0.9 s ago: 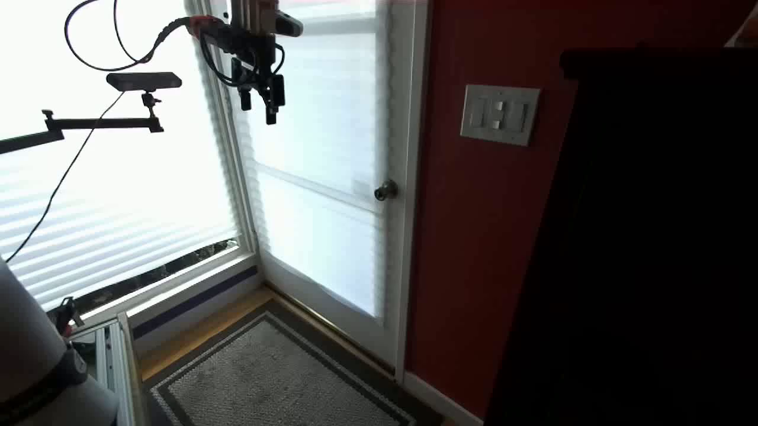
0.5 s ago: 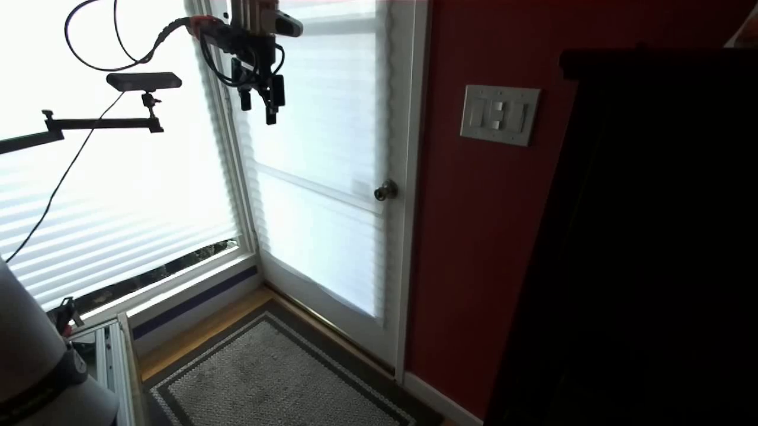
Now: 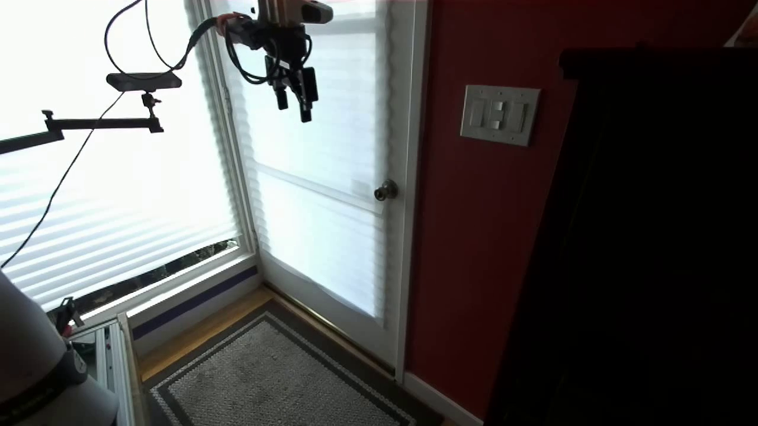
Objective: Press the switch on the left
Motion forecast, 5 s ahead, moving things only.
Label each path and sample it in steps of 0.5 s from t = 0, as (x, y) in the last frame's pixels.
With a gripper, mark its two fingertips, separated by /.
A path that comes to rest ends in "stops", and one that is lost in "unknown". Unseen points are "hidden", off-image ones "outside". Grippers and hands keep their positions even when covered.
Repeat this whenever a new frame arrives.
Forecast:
gripper: (305, 121)/(284, 109) (378, 111)/(356, 102) (443, 105)/(416, 105) (480, 105)/(451, 109) (482, 105)/(452, 108) (475, 123)/(453, 118) (471, 122)/(464, 119) (471, 122)/(471, 122) (477, 125)/(476, 125) (470, 132)/(470, 132) (457, 117)/(440, 114)

